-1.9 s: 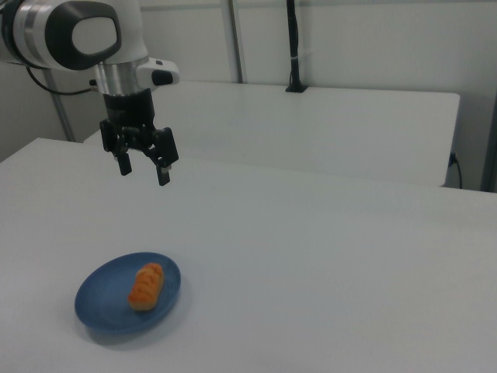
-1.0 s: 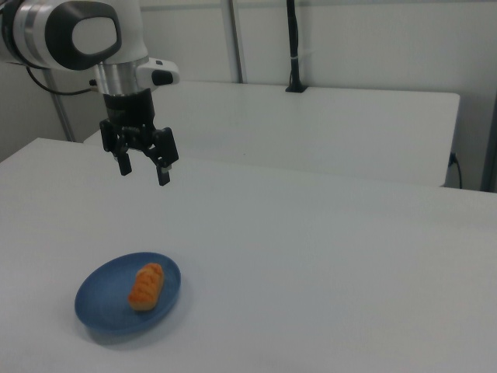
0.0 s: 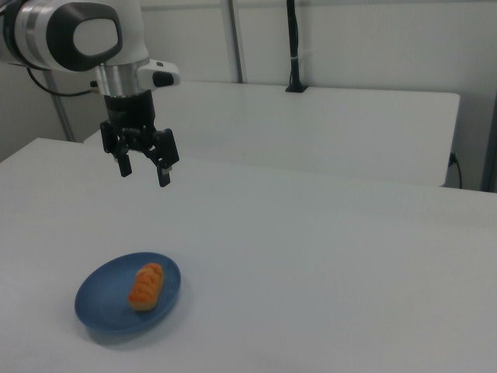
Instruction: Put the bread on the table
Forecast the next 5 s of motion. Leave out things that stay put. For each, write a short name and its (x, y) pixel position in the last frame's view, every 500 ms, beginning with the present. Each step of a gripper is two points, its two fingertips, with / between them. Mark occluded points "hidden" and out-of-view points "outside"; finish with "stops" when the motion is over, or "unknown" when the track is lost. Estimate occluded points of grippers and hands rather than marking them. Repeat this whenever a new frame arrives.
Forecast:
gripper: (165, 185)/(130, 177) (166, 188)/(130, 179) (164, 197)/(129, 188) (158, 224)/(123, 215) (164, 238)/(130, 230) (166, 259)/(132, 251) (165, 266)/(131, 258) (163, 267)/(130, 260) (160, 278)/(127, 271) (161, 285)/(129, 277) (160, 288)/(133, 282)

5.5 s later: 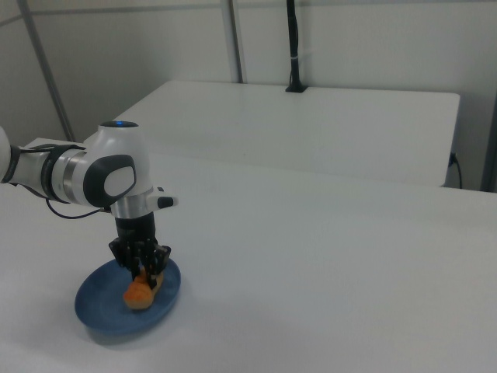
golden bread roll: (144, 287) (144, 274) (111, 254) (67, 230) (23, 206) (8, 216) (4, 240) (0, 263) stops
gripper: (154, 288)/(140, 284) (149, 278)/(145, 277) (152, 238)/(147, 237) (128, 205)/(124, 204) (36, 198)/(32, 197) outside outside outside outside outside (18, 212)/outside

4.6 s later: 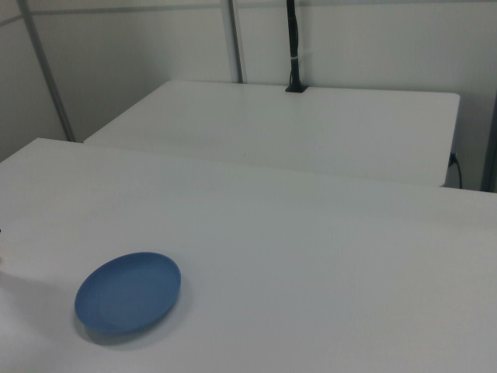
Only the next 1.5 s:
gripper: outside (24, 207)/(0, 201) (112, 187)/(84, 180) (176, 193)/(143, 182)

